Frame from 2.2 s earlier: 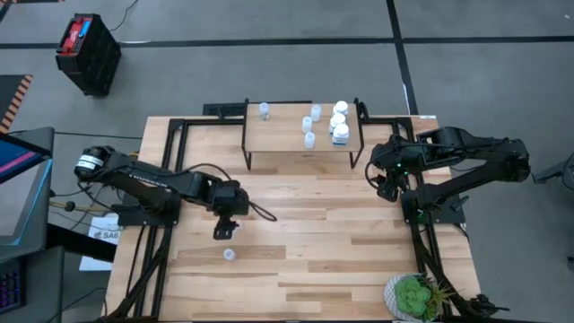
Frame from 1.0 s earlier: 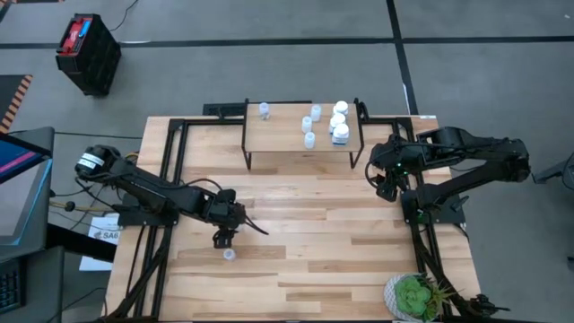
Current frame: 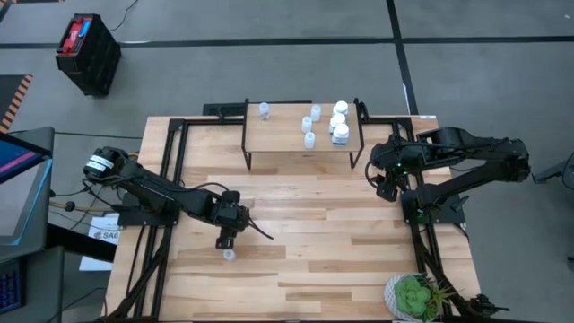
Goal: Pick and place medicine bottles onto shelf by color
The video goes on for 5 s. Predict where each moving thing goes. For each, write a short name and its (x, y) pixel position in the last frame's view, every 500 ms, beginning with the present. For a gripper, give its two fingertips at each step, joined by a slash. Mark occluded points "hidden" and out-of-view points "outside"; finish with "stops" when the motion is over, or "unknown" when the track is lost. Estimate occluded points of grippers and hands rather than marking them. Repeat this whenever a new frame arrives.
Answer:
robot's left gripper: (241, 219)/(239, 230) (256, 195)/(254, 202) (266, 128)/(266, 135) (269, 125)/(269, 131) (264, 121)/(265, 129) (264, 121)/(265, 130) (272, 117)/(272, 126) (272, 150)/(270, 161) (248, 189)/(246, 199) (231, 224)/(228, 234) (227, 243)/(227, 255)
robot's right gripper: (369, 180)/(373, 166) (369, 180)/(373, 166) (369, 180)/(373, 165) (370, 181)/(373, 166) (370, 181)/(373, 166) (369, 181)/(373, 166) (369, 181)/(373, 166) (369, 180)/(373, 166) (359, 181)/(363, 167) (363, 188)/(366, 173) (369, 194)/(370, 178)

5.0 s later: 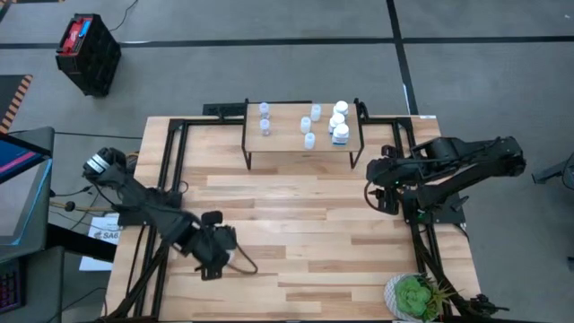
small clear bottle with lavender cap: (230, 255) hidden hidden hidden hidden hidden hidden hidden (261, 139) hidden hidden
robot's left gripper: (227, 243)/(227, 255) (228, 248)/(228, 260) (233, 248)/(233, 259) (232, 249)/(232, 260) (231, 250)/(231, 262) (234, 250)/(233, 258) (258, 208)/(255, 215) (262, 146)/(261, 153) (262, 137)/(261, 143) (263, 135)/(262, 142) (265, 128)/(263, 139)

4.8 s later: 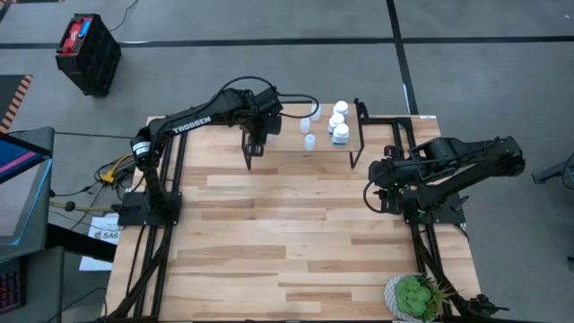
robot's left gripper: (265, 129)/(264, 138) (266, 125)/(265, 137) (267, 123)/(265, 135) (258, 130)/(256, 142) (262, 148)/(260, 154) (259, 155)/(259, 156) (228, 173)/(228, 173) (241, 186)/(241, 186) (229, 185)/(229, 185) (227, 186)/(227, 186) (228, 196)/(228, 196)
robot's right gripper: (374, 194)/(375, 178) (374, 194)/(375, 178) (374, 194)/(375, 178) (357, 165)/(362, 149) (347, 96)/(359, 82) (340, 89)/(351, 77) (342, 89)/(353, 76) (342, 90)/(353, 77) (336, 88)/(347, 74) (323, 98)/(331, 85) (323, 107)/(330, 94)

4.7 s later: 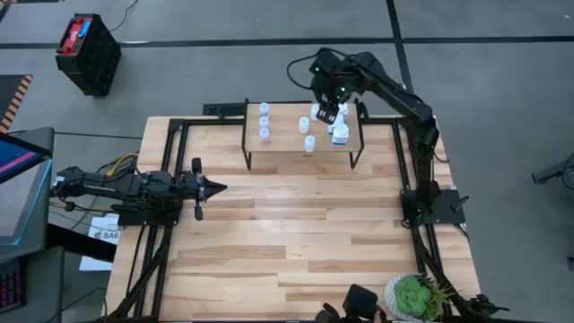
robot's right gripper: (327, 110)/(333, 97) (323, 105)/(330, 92) (320, 106)/(327, 93) (319, 106)/(321, 103) (324, 111)/(324, 110) (326, 113)/(327, 112) (322, 111)/(323, 111) (314, 117)/(314, 116) (322, 106)/(322, 106) (315, 108)/(315, 107) (317, 110)/(317, 109)

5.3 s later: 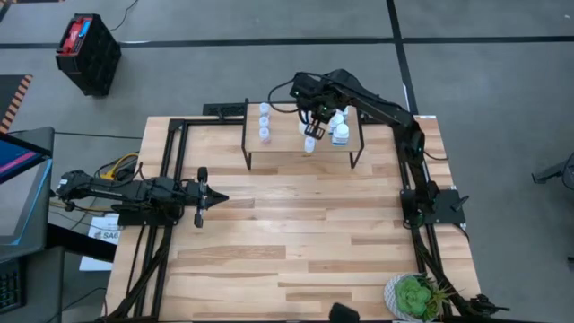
robot's right gripper: (322, 116)/(322, 115) (315, 128)/(315, 128) (316, 133)/(316, 133) (334, 154)/(335, 153) (320, 157)/(320, 156) (309, 149)/(309, 148) (308, 145)/(309, 144) (320, 133)/(320, 132) (324, 124)/(324, 124) (332, 124)/(332, 123) (331, 124)/(331, 124)

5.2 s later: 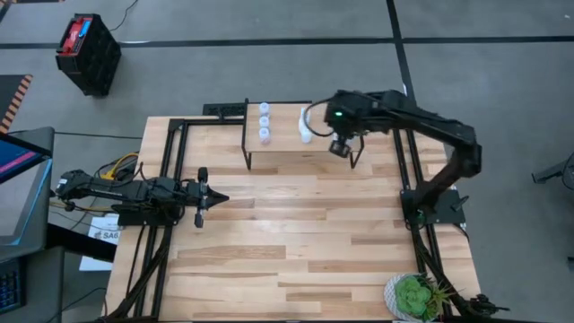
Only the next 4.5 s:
robot's right gripper: (333, 126)/(333, 126) (363, 148)/(364, 148) (354, 191)/(354, 191) (351, 189)/(351, 189) (354, 192)/(354, 192) stops

